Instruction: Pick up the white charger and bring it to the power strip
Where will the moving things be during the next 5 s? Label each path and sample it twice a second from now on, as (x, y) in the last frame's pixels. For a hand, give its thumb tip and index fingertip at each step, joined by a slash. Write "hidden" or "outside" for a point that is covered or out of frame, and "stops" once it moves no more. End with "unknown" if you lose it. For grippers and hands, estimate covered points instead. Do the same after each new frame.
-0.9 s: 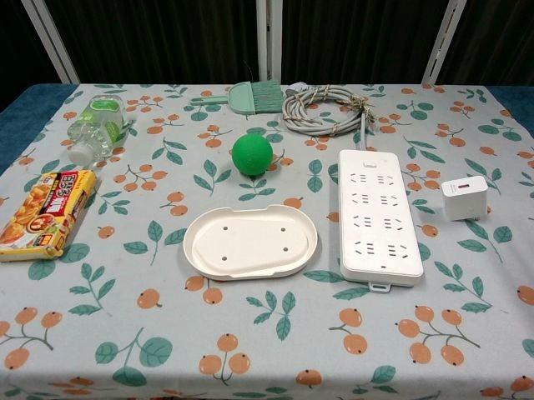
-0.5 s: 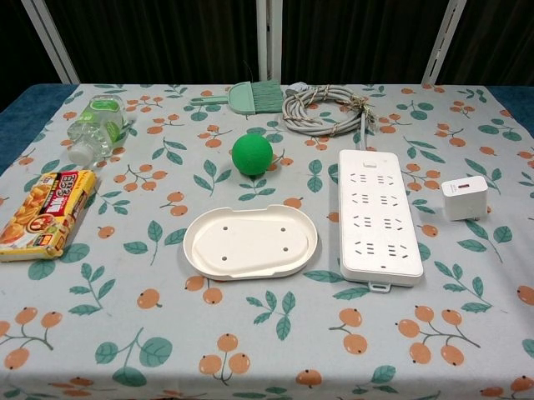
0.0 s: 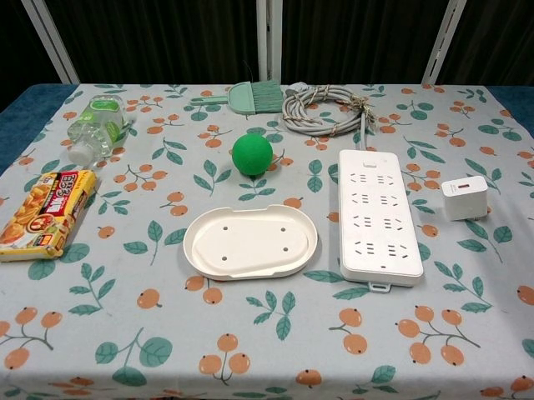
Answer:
white charger: (465, 198) (465, 198) (465, 198) (463, 197) (428, 147) (392, 145) (381, 154) (381, 157) (379, 162) (379, 164) (380, 167)
right robot hand: outside (492, 205)/(464, 159) (476, 206)/(453, 172) (461, 206)/(445, 179) (426, 154)/(415, 128) (389, 152)/(381, 126) (378, 160)/(371, 135) (378, 164)/(371, 138) (375, 170)/(369, 142) (375, 173)/(369, 145) (383, 178)/(369, 139)

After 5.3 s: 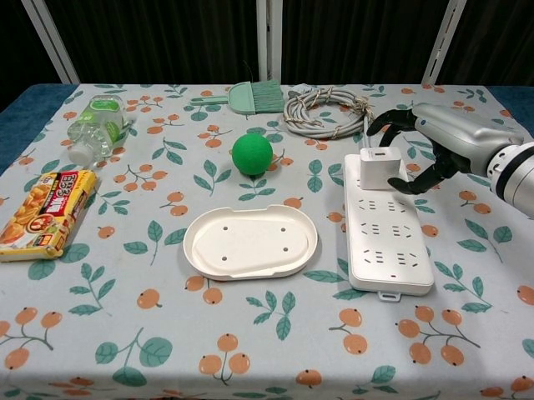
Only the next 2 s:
right robot hand: (389, 181)/(369, 134) (390, 123)/(375, 107) (357, 106)/(348, 103) (340, 117)/(331, 112) (347, 121)/(340, 115)

